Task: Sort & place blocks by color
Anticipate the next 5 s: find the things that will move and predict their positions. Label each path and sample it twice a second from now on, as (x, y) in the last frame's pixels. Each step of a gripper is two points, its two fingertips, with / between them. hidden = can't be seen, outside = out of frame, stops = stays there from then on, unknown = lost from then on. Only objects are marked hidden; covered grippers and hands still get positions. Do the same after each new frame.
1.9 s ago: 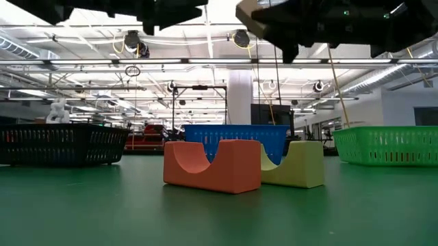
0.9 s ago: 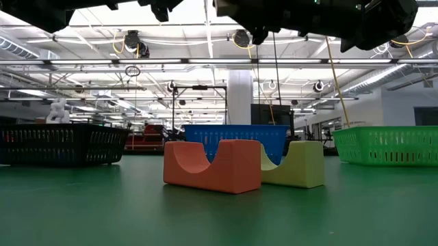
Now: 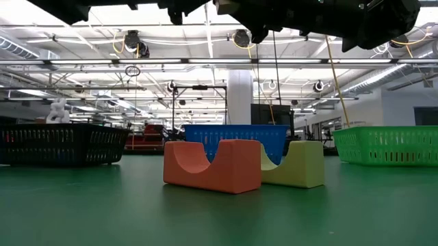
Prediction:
tan wooden block: (224, 1) (223, 10) (221, 31) (211, 86) (220, 105) (221, 125) stops
light green arch block: (288, 164) (288, 164) (288, 164) (288, 164) (288, 164) (288, 164) (288, 164) (288, 164) (288, 164) (287, 163) (282, 152)
robot's left gripper: outside outside (226, 18)/(228, 10) (220, 74)/(224, 70) (227, 91)/(232, 88) (227, 87)/(237, 77) (232, 65)/(242, 49) (217, 11)/outside outside outside outside
robot's right gripper: outside/(214, 5) (215, 5)/(213, 20) (236, 59)/(237, 75) (260, 49)/(270, 79) (256, 25)/(265, 65) (284, 23)/(289, 70) (303, 34)/(302, 84) (306, 92)/(290, 129) (270, 136)/(268, 142) (267, 187)/(275, 182) (279, 184)/(280, 182)

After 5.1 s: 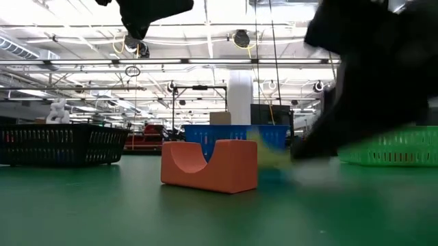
light green arch block: (281, 150) (256, 70) (232, 15) (219, 5) (220, 13) (219, 46) hidden hidden hidden hidden hidden
robot's left gripper: (191, 3)/outside outside outside (216, 12)/outside (218, 8)/(218, 1) (214, 64)/(218, 62) (215, 110)/(220, 109) (217, 121)/(225, 120) (223, 108)/(231, 104) (233, 49)/(238, 38) (225, 20)/(227, 4)
robot's right gripper: (283, 161)/(283, 162) (248, 26)/(249, 34) (227, 23)/(227, 28) (218, 11)/(219, 16) (230, 26)/(233, 39) (292, 41)/(296, 65) (346, 57)/(347, 85) (337, 63)/(341, 95) (432, 48)/(411, 95) outside outside

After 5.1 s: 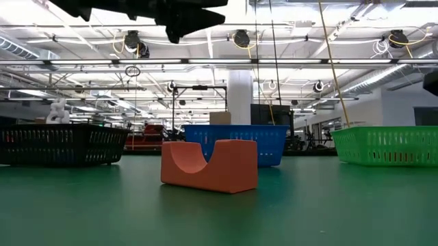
blue block: hidden hidden hidden (373, 8) (248, 1) hidden (237, 1) (238, 3) (229, 31) (180, 61) (131, 92)
robot's left gripper: (225, 18)/(226, 2) (219, 4)/outside (216, 11)/outside (214, 23)/(210, 10) outside outside outside outside (237, 9)/(239, 2) (150, 96)/(152, 92) (106, 120)/(109, 120)
robot's right gripper: outside outside outside outside outside outside outside outside (289, 9)/(283, 42) (391, 58)/(388, 94) outside

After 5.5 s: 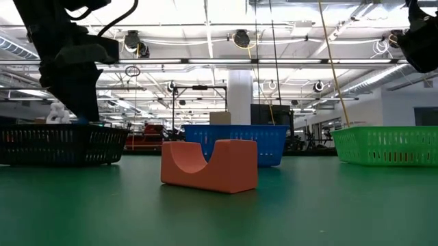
small green block: hidden hidden hidden hidden (363, 42) hidden hidden hidden hidden hidden (218, 25)
robot's left gripper: (90, 122)/(96, 122) (84, 122)/(94, 119) (86, 121)/(94, 119) (104, 112)/(111, 106) (175, 19)/(167, 7) outside outside outside outside outside (219, 65)/(223, 65)
robot's right gripper: outside outside outside outside (353, 40)/(354, 58) outside outside outside outside outside/(223, 27) (285, 22)/(288, 62)

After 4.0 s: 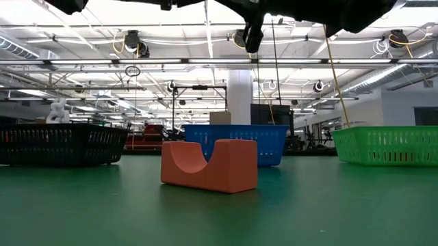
small green block: hidden hidden (218, 25) hidden (213, 105) hidden hidden hidden hidden hidden hidden
robot's left gripper: outside outside (219, 65)/(223, 65) (214, 112)/(220, 111) (213, 112)/(219, 111) (223, 114)/(229, 112) (226, 126)/(234, 125) (227, 103)/(236, 100) (232, 55)/(239, 45) stops
robot's right gripper: outside outside/(223, 27) (285, 22)/(288, 62) (313, 55)/(318, 92) (301, 43)/(303, 87) (305, 34)/(300, 77) (319, 49)/(314, 90) (388, 24)/(375, 80) outside outside outside

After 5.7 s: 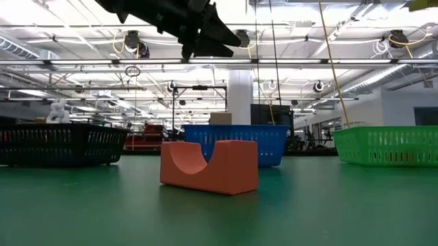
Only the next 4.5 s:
flat orange block: hidden hidden (426, 173) (426, 173) (426, 173) (427, 175) (405, 126) (391, 101) (391, 112) hidden
robot's left gripper: (233, 54)/(239, 44) (233, 53)/(239, 45) (232, 57)/(238, 48) (231, 57)/(238, 48) (226, 67)/(231, 60) (224, 70)/(229, 63) (224, 70)/(230, 62) (231, 53)/(237, 39) (201, 71)/(203, 54) (21, 113)/outside
robot's right gripper: outside outside (421, 175)/(419, 176) (420, 154)/(400, 164) (419, 135)/(384, 141) outside/(396, 194) (424, 193)/(397, 186) (342, 89)/(343, 92) (377, 125)/(382, 127) (367, 121)/(375, 126)

